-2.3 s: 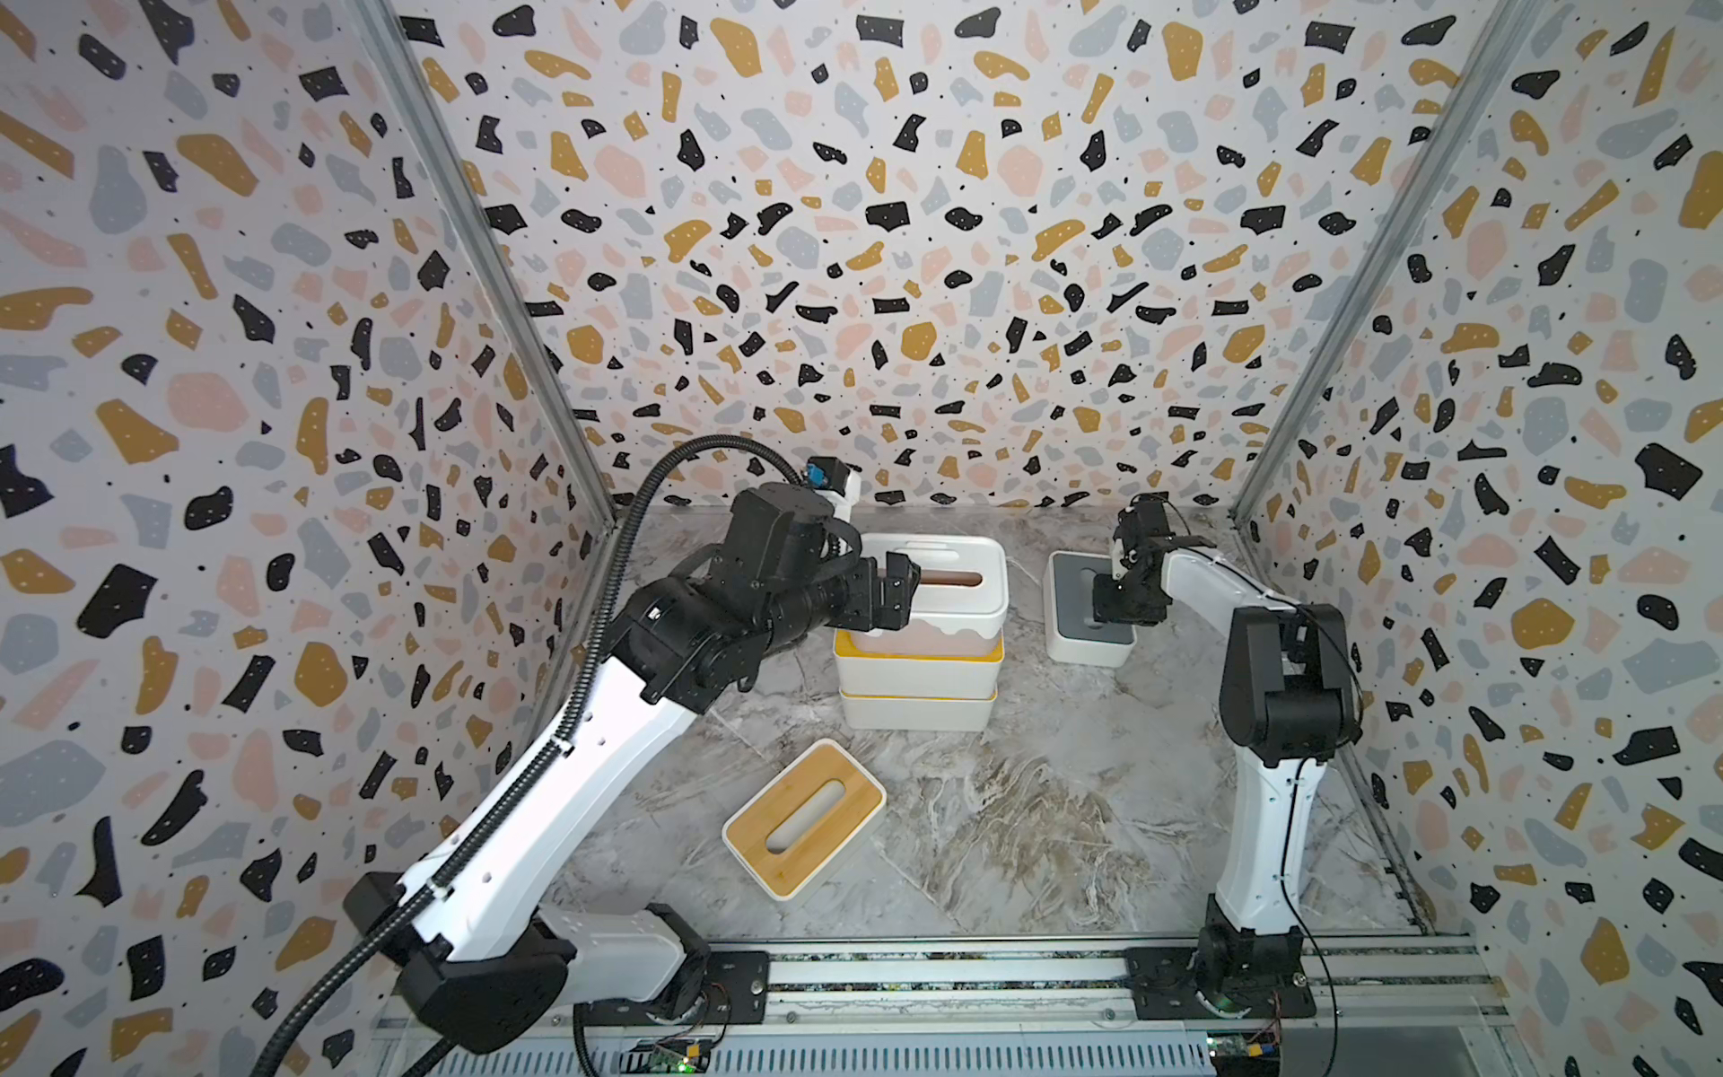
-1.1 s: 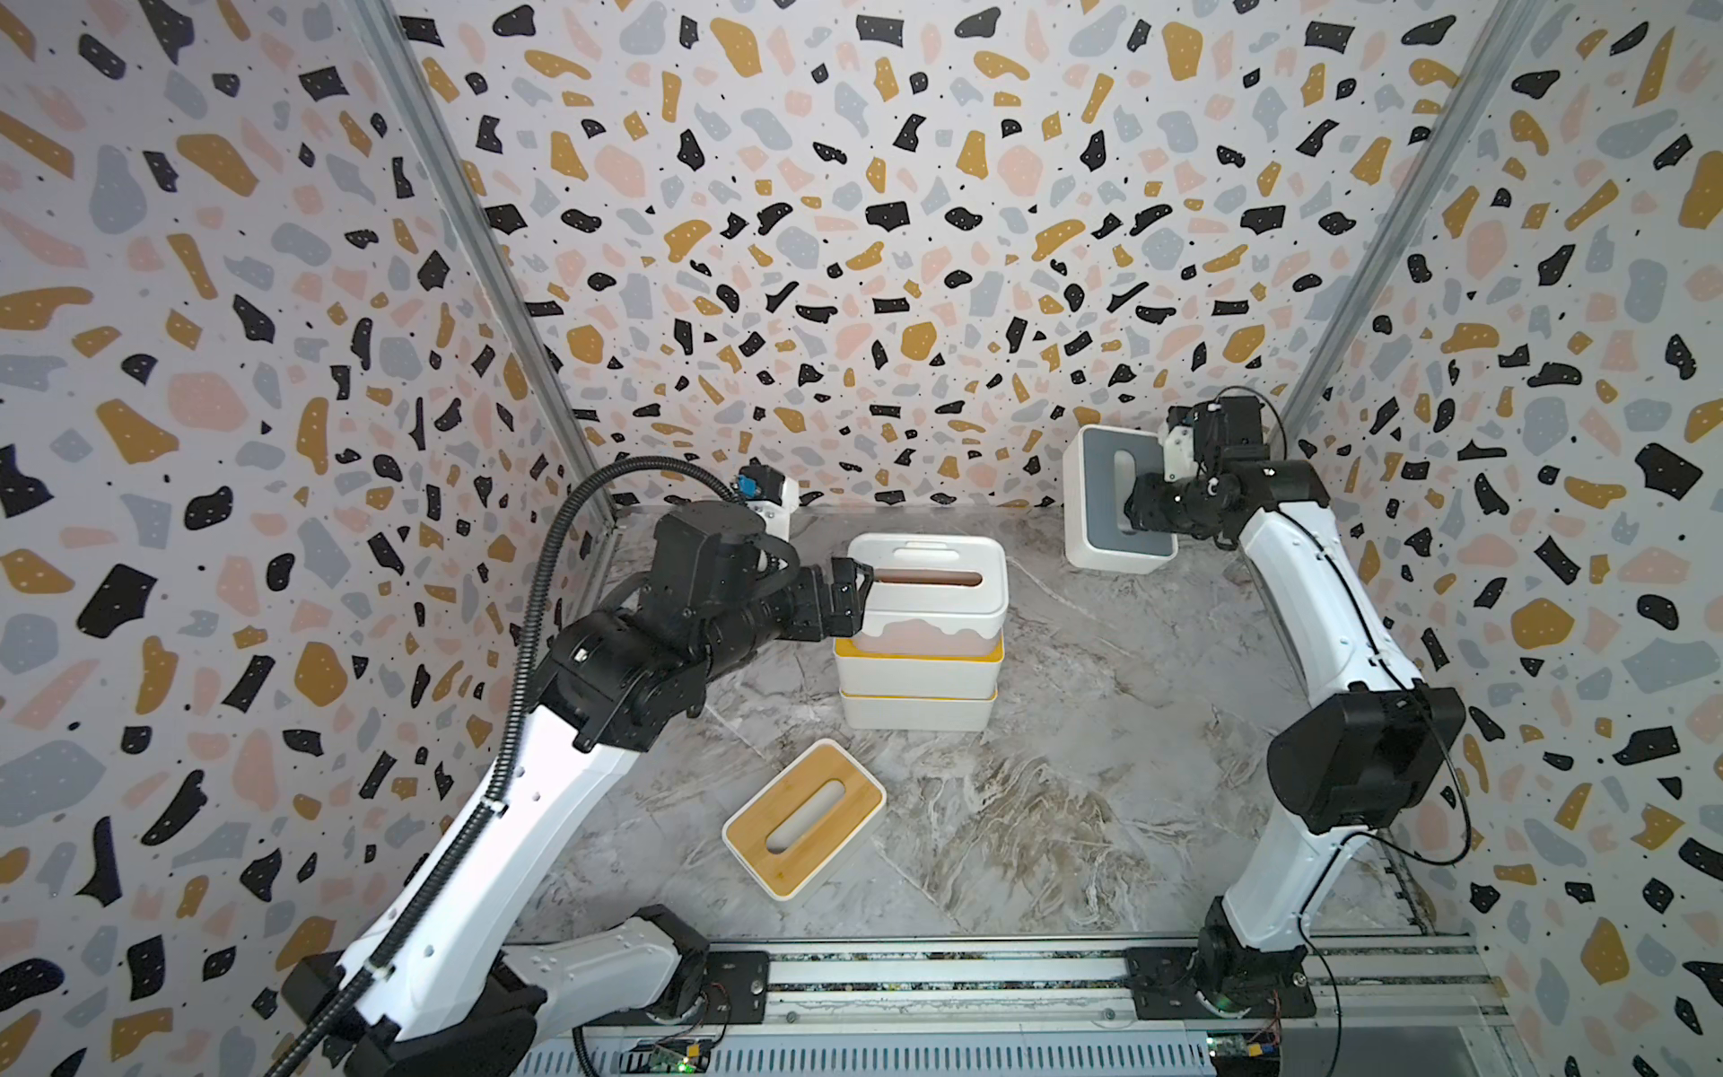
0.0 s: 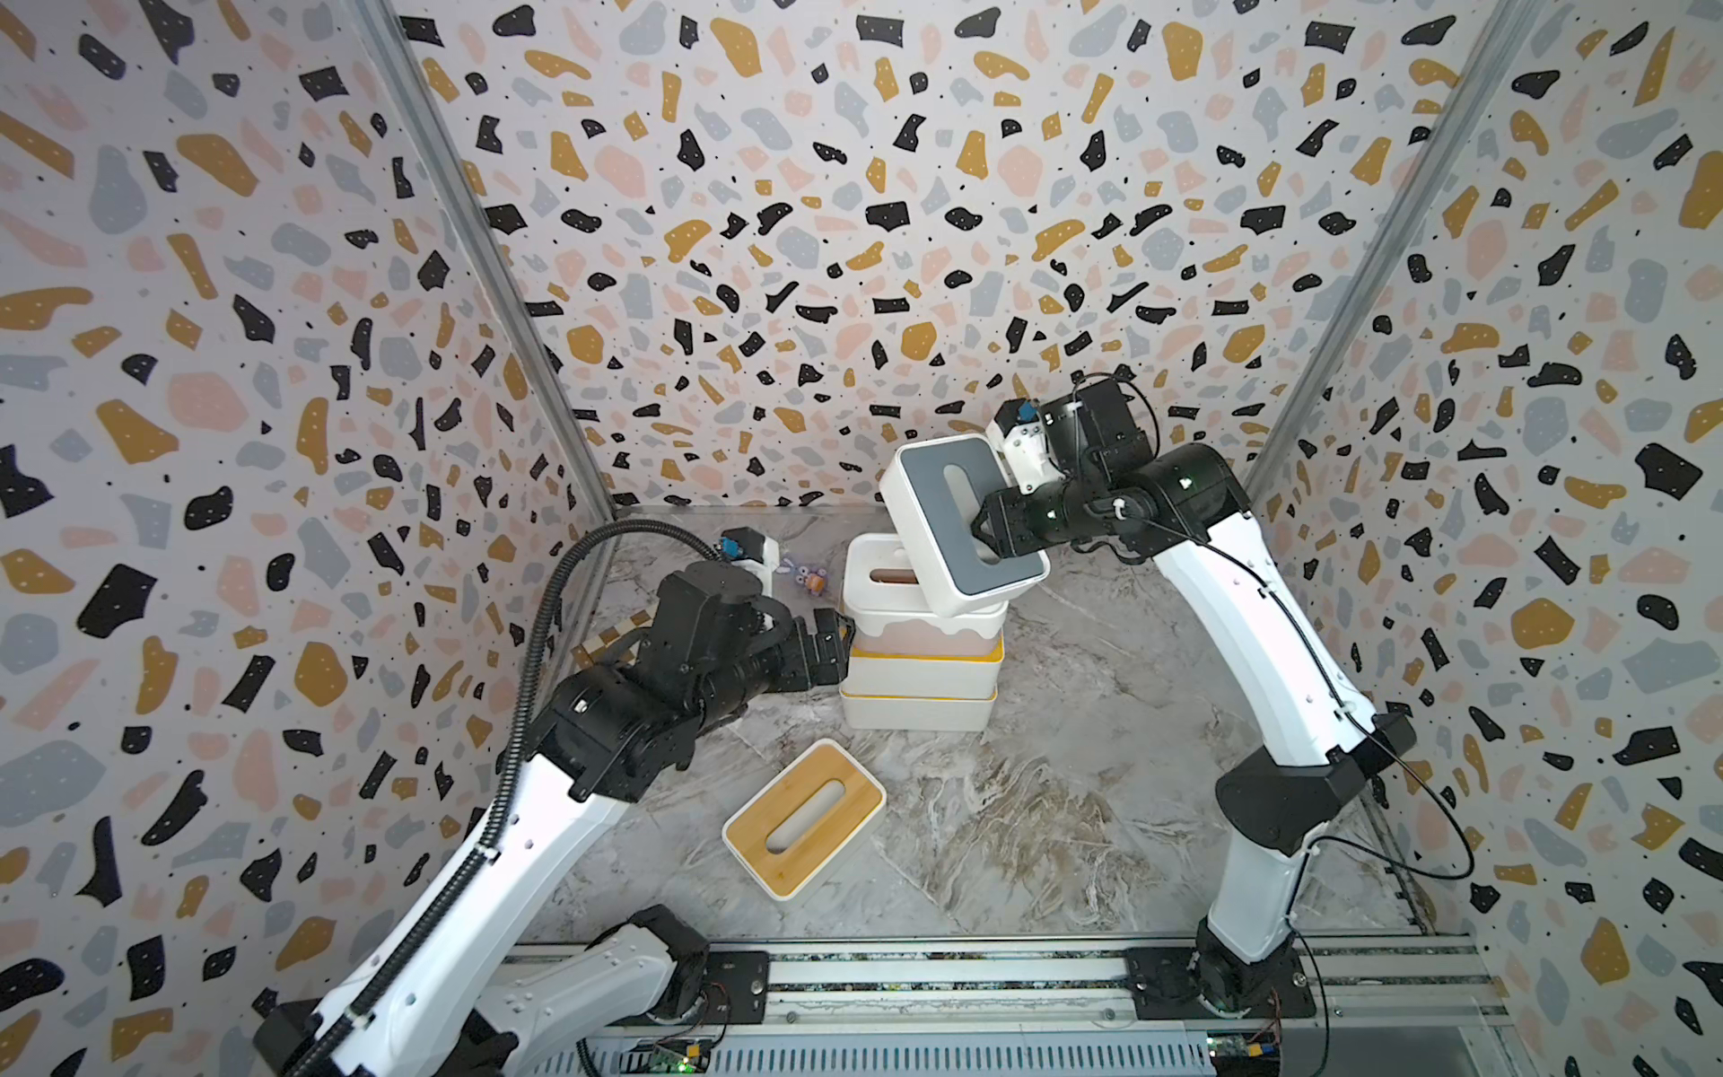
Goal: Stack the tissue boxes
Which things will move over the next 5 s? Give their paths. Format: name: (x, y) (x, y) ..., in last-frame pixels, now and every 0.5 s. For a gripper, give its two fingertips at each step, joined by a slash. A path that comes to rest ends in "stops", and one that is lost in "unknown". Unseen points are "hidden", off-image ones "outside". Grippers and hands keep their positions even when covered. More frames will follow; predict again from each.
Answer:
white tissue box with grey lid: (961, 522) (945, 534) (937, 555) stops
left gripper: (856, 625)/(845, 676) (856, 622)/(848, 674) (856, 593)/(848, 642) (849, 514)/(841, 558) (883, 482)/(866, 520) (909, 482)/(881, 517) (902, 507)/(871, 542) (895, 532)/(862, 567) (896, 528)/(864, 566) (905, 537)/(873, 572) (907, 544)/(875, 579)
right gripper: (975, 517)/(980, 541) (957, 524)/(962, 546) (963, 527)/(973, 555) (1024, 525)/(1051, 570) (991, 571)/(1028, 618) (954, 586)/(992, 631) (957, 566)/(992, 610) (957, 550)/(991, 590) (958, 539)/(993, 577) stops

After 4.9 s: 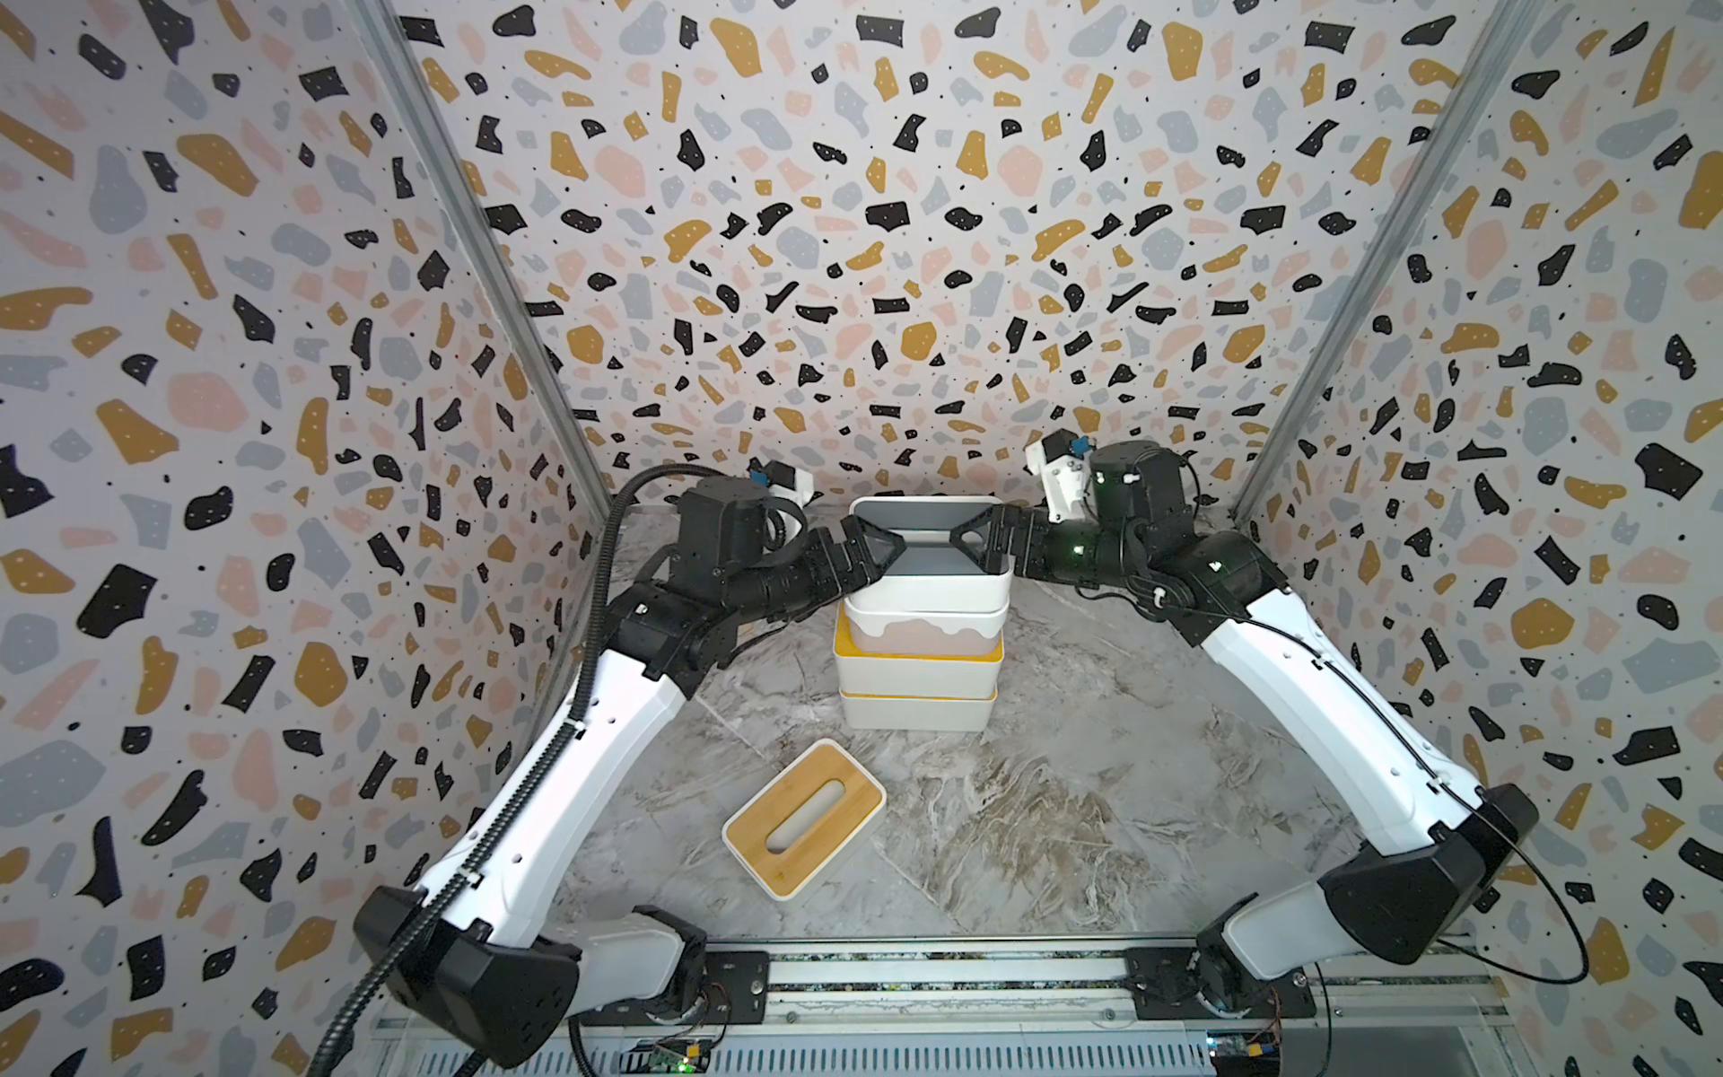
white tissue box with wooden lid: (805, 819) (805, 819) (805, 819) (805, 819) (805, 819) (805, 819) (805, 819) (805, 819) (805, 819) (837, 835) (896, 835)
left gripper: (907, 544)/(875, 579) (907, 544)/(875, 579) (905, 541)/(875, 579) (908, 544)/(879, 582) (884, 549)/(866, 591) (822, 631)/(811, 679) (798, 671)/(799, 718) (780, 704)/(795, 747) (781, 740)/(797, 784) (821, 773)/(840, 810) (910, 784)/(929, 821)
right gripper: (950, 533)/(985, 571) (950, 536)/(985, 574) (950, 538)/(985, 576) (954, 541)/(989, 579) (965, 536)/(998, 574) (980, 610)/(1027, 664) (960, 708)/(1008, 760) (935, 808)/(981, 854) (929, 824)/(972, 870) (931, 835)/(964, 870) (945, 837)/(966, 870)

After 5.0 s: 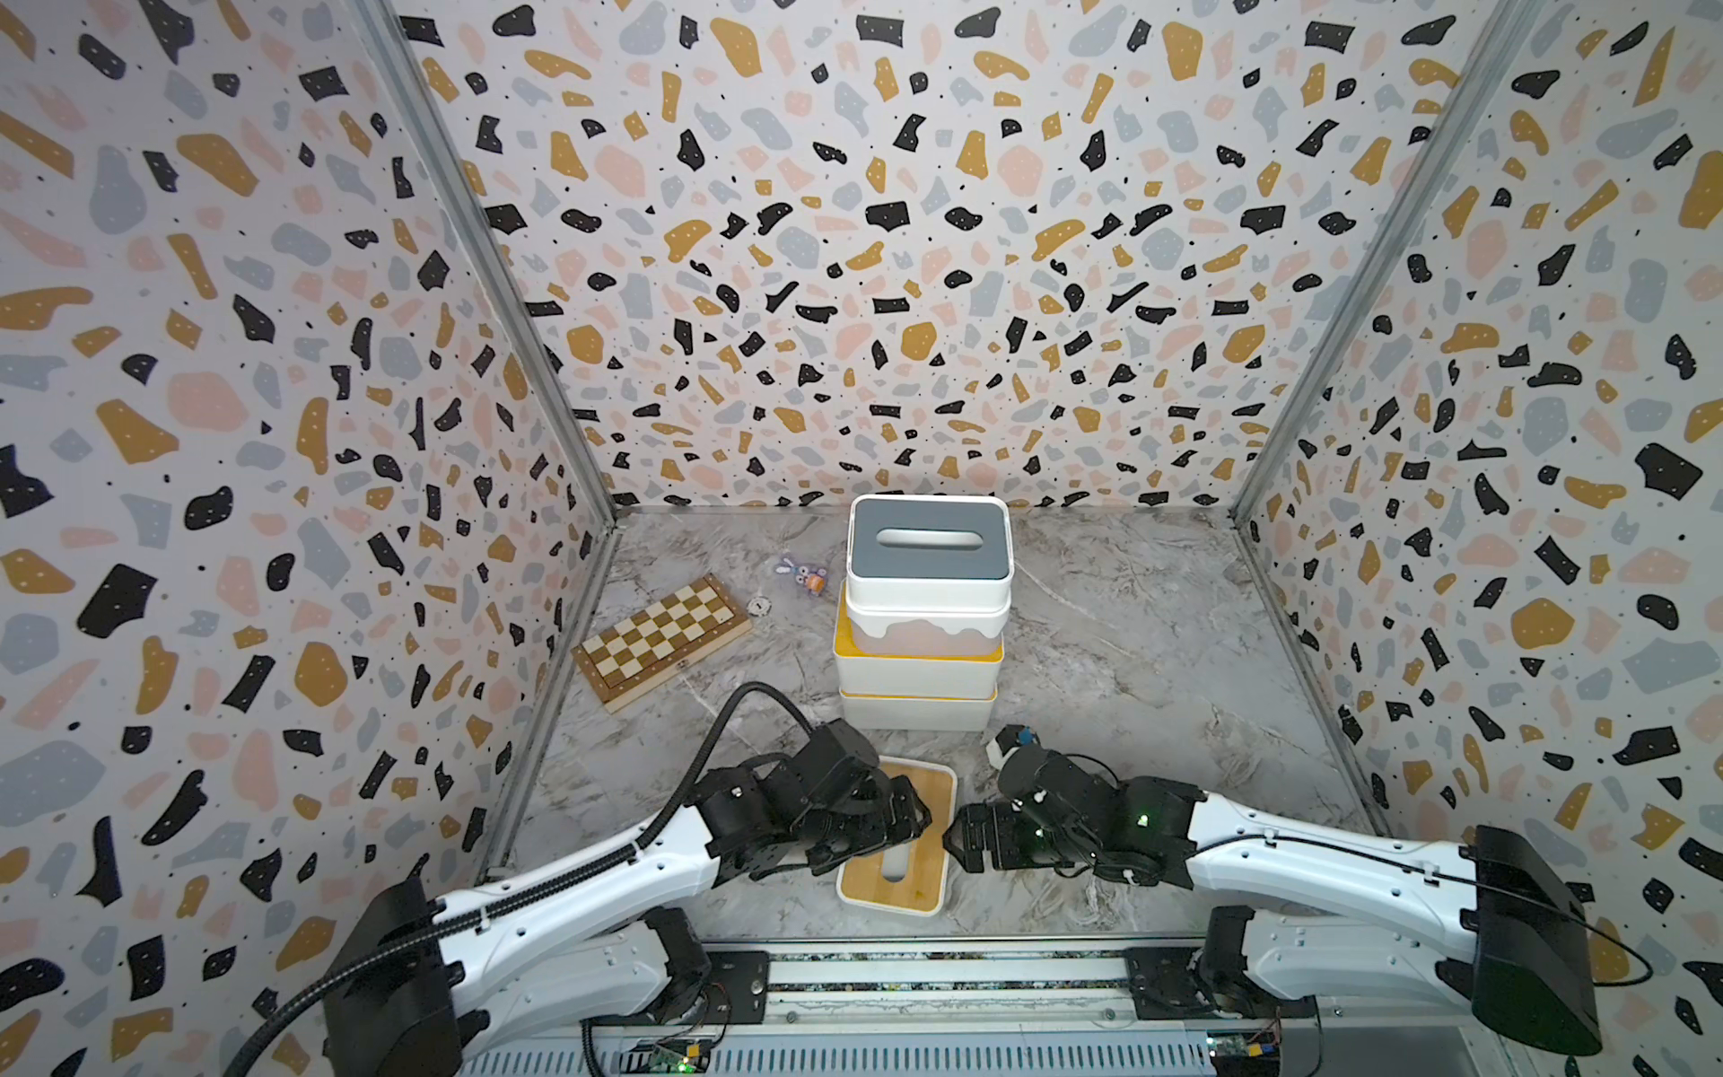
white tissue box with wooden lid: (896, 835) (896, 835) (896, 835) (904, 840) (912, 846) (913, 831) (921, 781) (930, 647) (942, 547) (956, 498) (950, 516)
left gripper: (910, 784)/(929, 821) (876, 780)/(888, 824) (842, 776)/(848, 826) (837, 774)/(844, 826) (837, 773)/(845, 824) (832, 767)/(840, 821) (798, 719)/(795, 783) (795, 647)/(789, 721) (819, 589)/(812, 661) (851, 547)/(843, 609) (855, 545)/(847, 602)
right gripper: (945, 837)/(966, 870) (922, 837)/(936, 868) (900, 837)/(906, 867) (900, 841)/(907, 869) (903, 846)/(913, 872) (911, 830)/(923, 856) (920, 763)/(954, 814) (933, 624)/(974, 690) (947, 528)/(979, 588) (959, 485)/(977, 528) (940, 483)/(961, 522)

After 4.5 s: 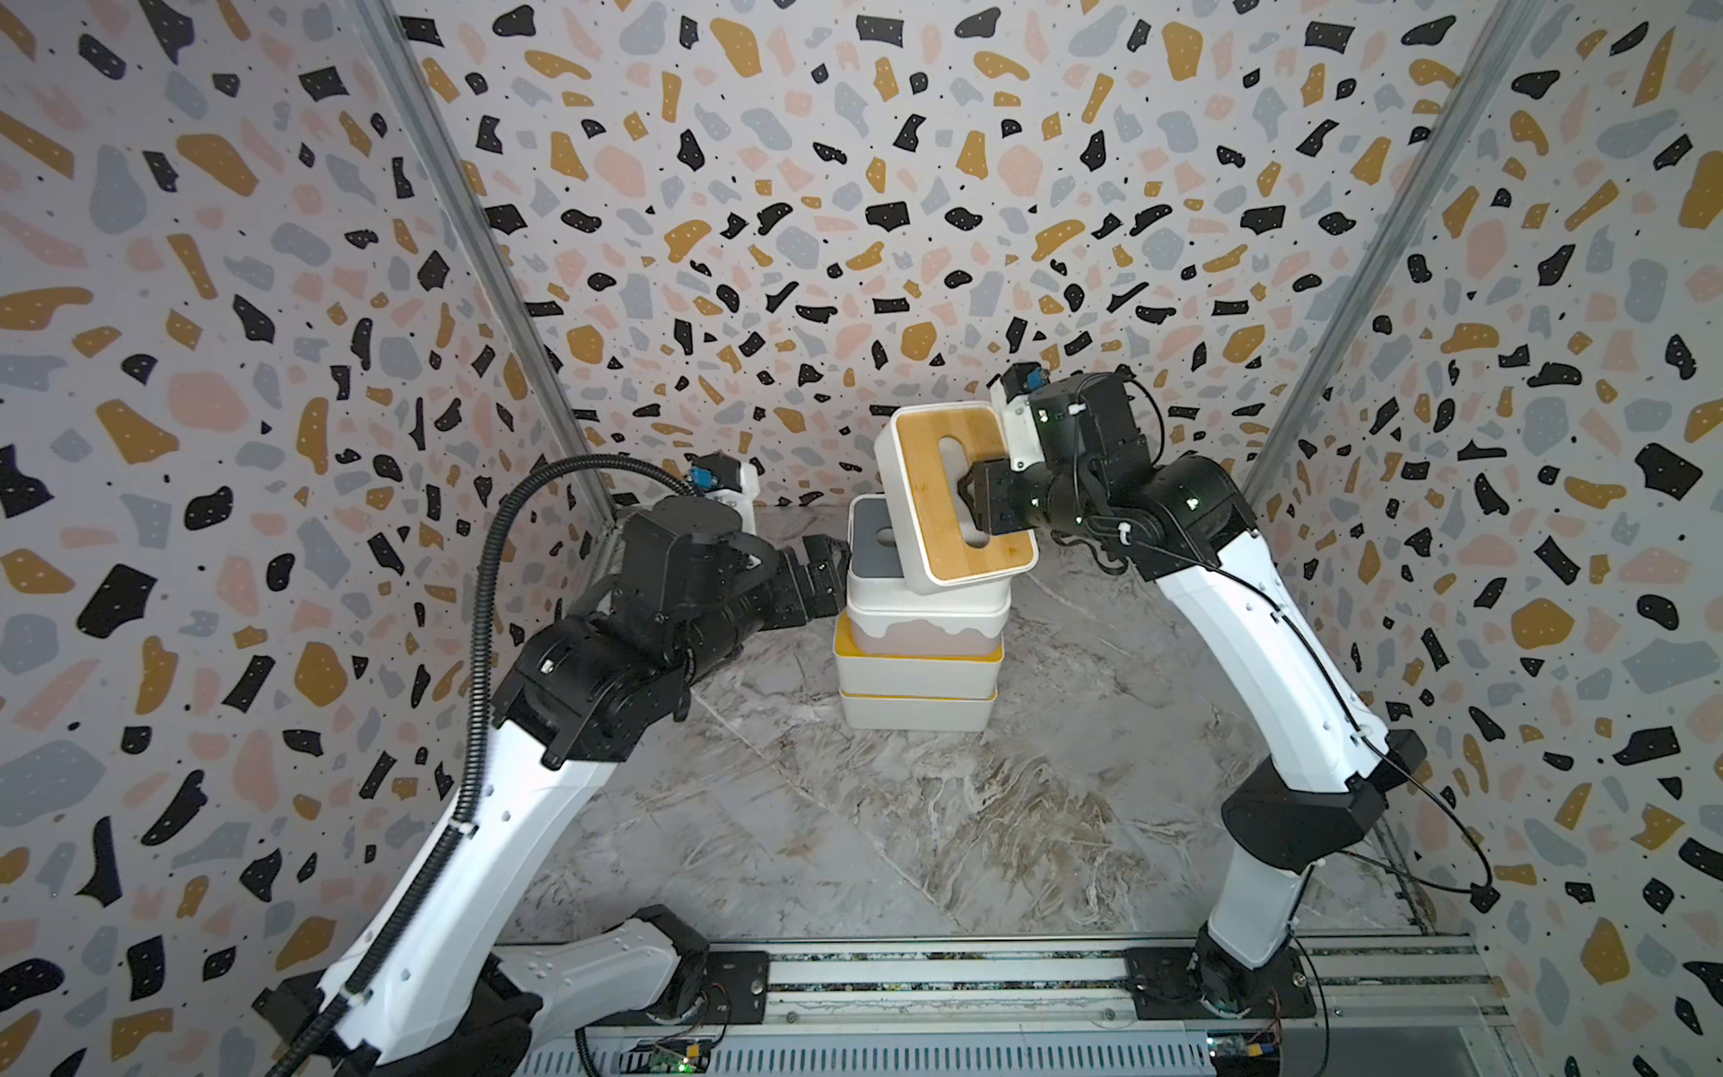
white tissue box with wooden lid: (956, 498) (950, 516) (948, 522) (948, 522) (949, 521) (950, 516) (939, 515) (935, 516) (936, 523) stops
left gripper: (851, 547)/(843, 609) (855, 545)/(847, 602) (861, 503)/(851, 555) (902, 447)/(881, 492) (928, 435)/(897, 477) (928, 457)/(890, 493) (908, 478)/(873, 517) (902, 493)/(867, 535) stops
right gripper: (959, 485)/(977, 528) (940, 483)/(961, 522) (956, 468)/(983, 514) (976, 561)/(1021, 615) (974, 583)/(1023, 638) (969, 560)/(1014, 612) (962, 529)/(1004, 575) (960, 509)/(999, 552) (960, 496)/(996, 539) (952, 483)/(990, 526) (966, 477)/(1002, 518)

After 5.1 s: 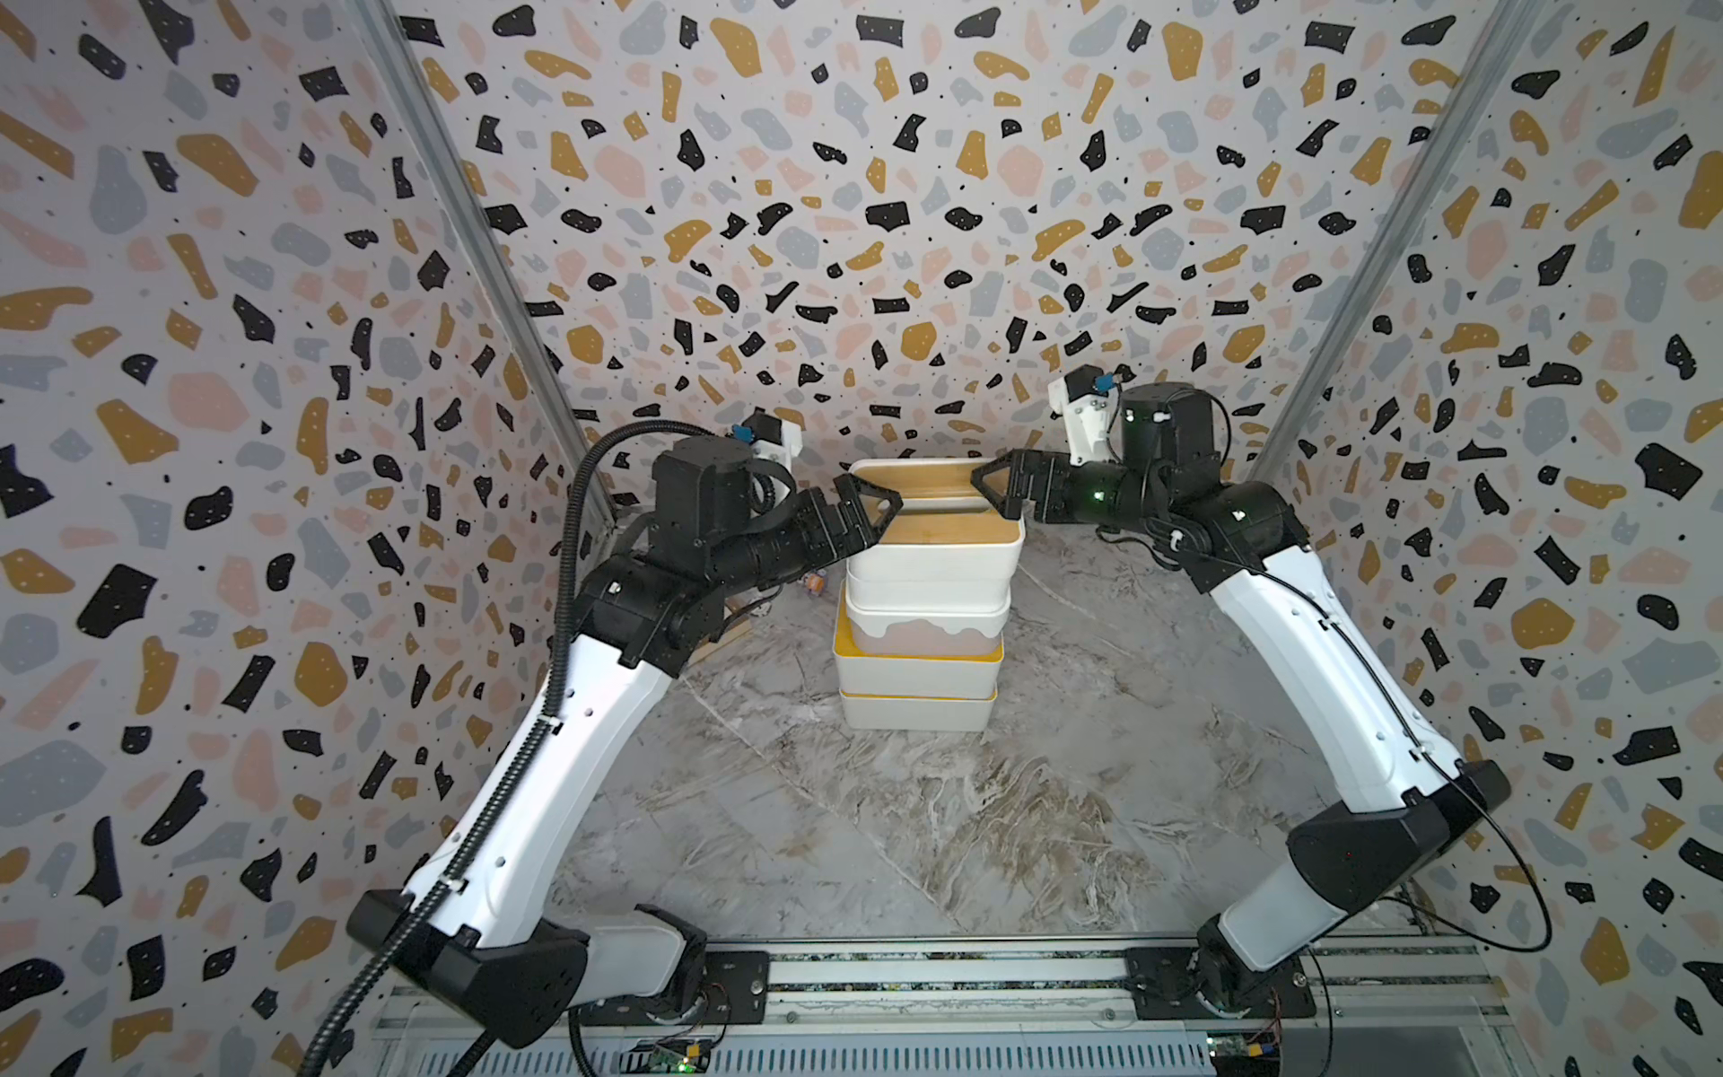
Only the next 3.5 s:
left gripper: (902, 498)/(875, 541) (907, 498)/(875, 541) (902, 495)/(873, 540) (846, 512)/(833, 559) (736, 582)/(750, 618) (727, 657)/(746, 664) (723, 676)/(747, 681) (722, 670)/(746, 676)
right gripper: (972, 477)/(1007, 517) (956, 498)/(999, 541) (956, 492)/(996, 536) (1018, 491)/(1046, 538) (1148, 561)/(1150, 605) (1151, 678)/(1140, 717) (1132, 660)/(1123, 709) (1128, 660)/(1120, 711)

